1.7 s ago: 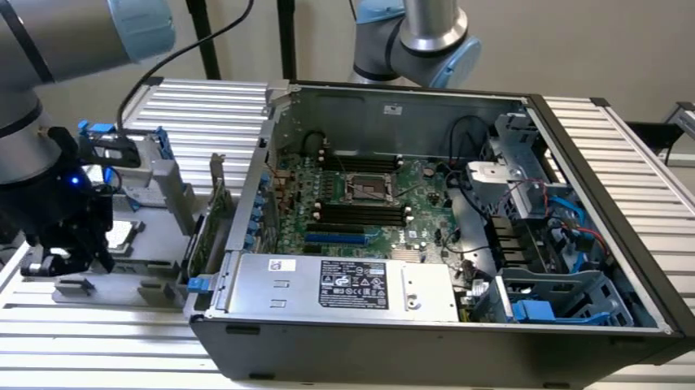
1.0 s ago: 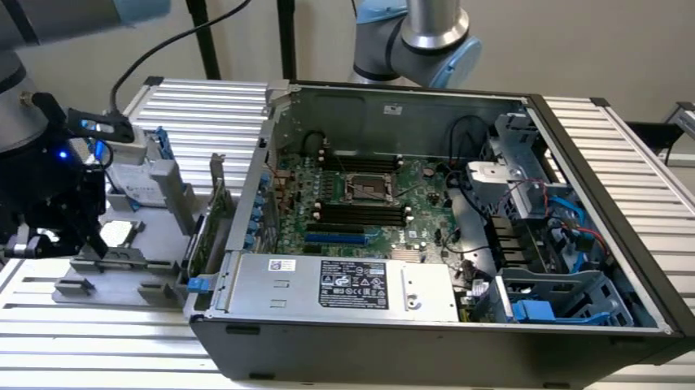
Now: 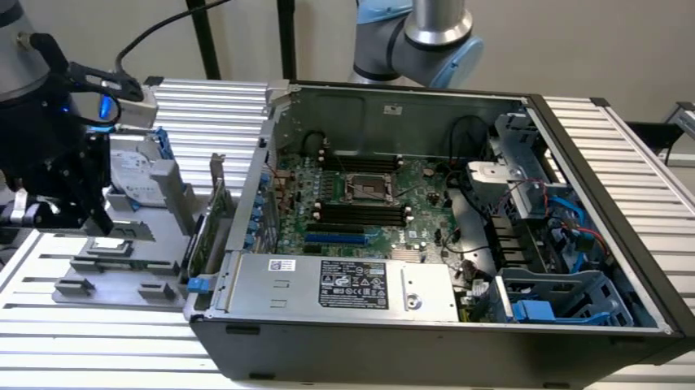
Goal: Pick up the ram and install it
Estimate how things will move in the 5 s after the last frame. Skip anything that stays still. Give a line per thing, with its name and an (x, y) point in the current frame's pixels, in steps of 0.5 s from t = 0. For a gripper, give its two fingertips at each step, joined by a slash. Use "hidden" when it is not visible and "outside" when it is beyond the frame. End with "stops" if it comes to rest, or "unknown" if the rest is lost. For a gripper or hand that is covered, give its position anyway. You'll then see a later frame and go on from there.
green RAM stick: (94, 229) (99, 216) (105, 201) (112, 184) (129, 175) (147, 165) (166, 157) (189, 153) (210, 147) (230, 144) (249, 143)
gripper: (101, 229)/(99, 232) (107, 216)/(105, 219) (113, 202)/(112, 205) (124, 186)/(122, 189) (137, 169)/(136, 172) (159, 163)/(158, 165) (181, 159)/(180, 162) (203, 154)/(201, 157) (223, 148)/(222, 150) (243, 144)/(242, 146) (262, 142)/(262, 145)

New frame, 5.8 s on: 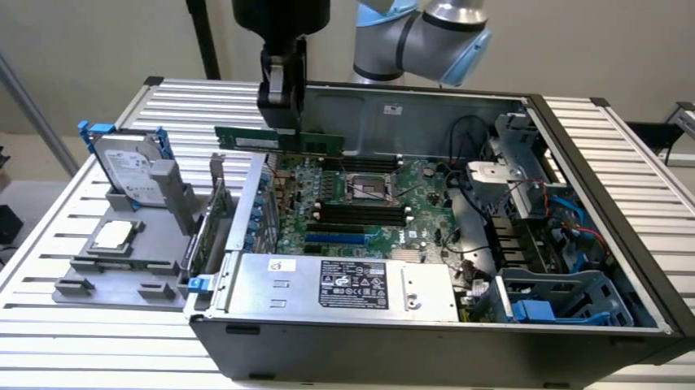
green RAM stick: (280, 141) (296, 142) (312, 142) (328, 143) (342, 143) (356, 142) (366, 142) (373, 141) stops
gripper: (291, 143)/(290, 145) (306, 144)/(306, 146) (322, 144)/(322, 146) (336, 144)/(336, 146) (350, 143)/(350, 145) (364, 142)/(365, 144) (379, 142)/(379, 144) (386, 141)/(387, 143) stops

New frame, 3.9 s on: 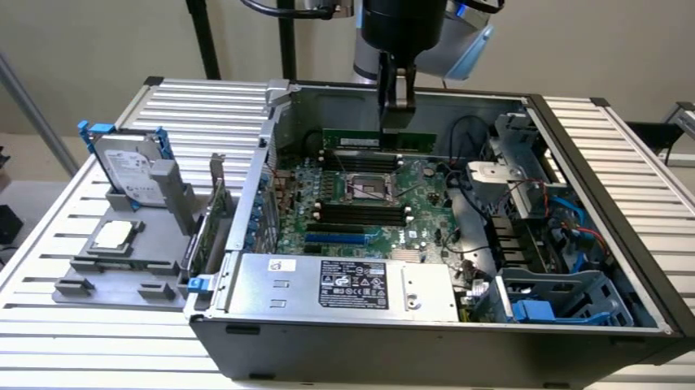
green RAM stick: (379, 141) (379, 141) (378, 140) (378, 140) (378, 140) (377, 143) (376, 147) (376, 151) (374, 157) (373, 162) (373, 167)
gripper: (386, 141)/(386, 143) (386, 141)/(386, 143) (386, 141)/(386, 142) (386, 141)/(386, 143) (385, 140)/(386, 142) (385, 141)/(385, 143) (383, 147)/(384, 149) (382, 152)/(383, 154) (381, 158)/(381, 160) (380, 163)/(381, 165) (380, 168)/(380, 170)

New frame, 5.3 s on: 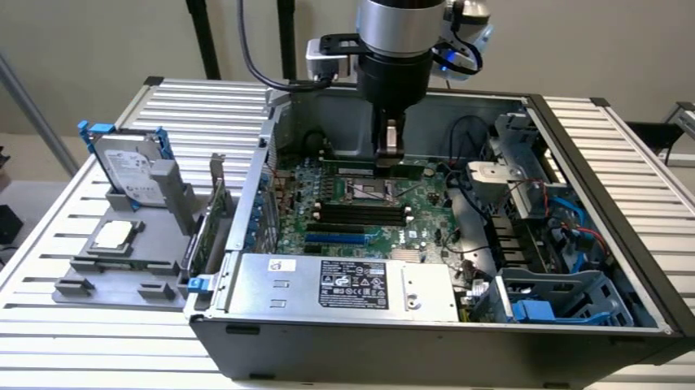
green RAM stick: (372, 170) (372, 175) (372, 179) (371, 182) (371, 186) (371, 189) (371, 194) (370, 197) (369, 200) stops
gripper: (379, 171)/(380, 173) (379, 175)/(379, 177) (379, 178)/(379, 180) (378, 181)/(378, 183) (377, 185)/(377, 187) (377, 189)/(377, 191) (377, 194)/(377, 196) (376, 198)/(376, 200) (375, 200)/(375, 202) (374, 202)/(374, 204) (373, 205)/(373, 207)

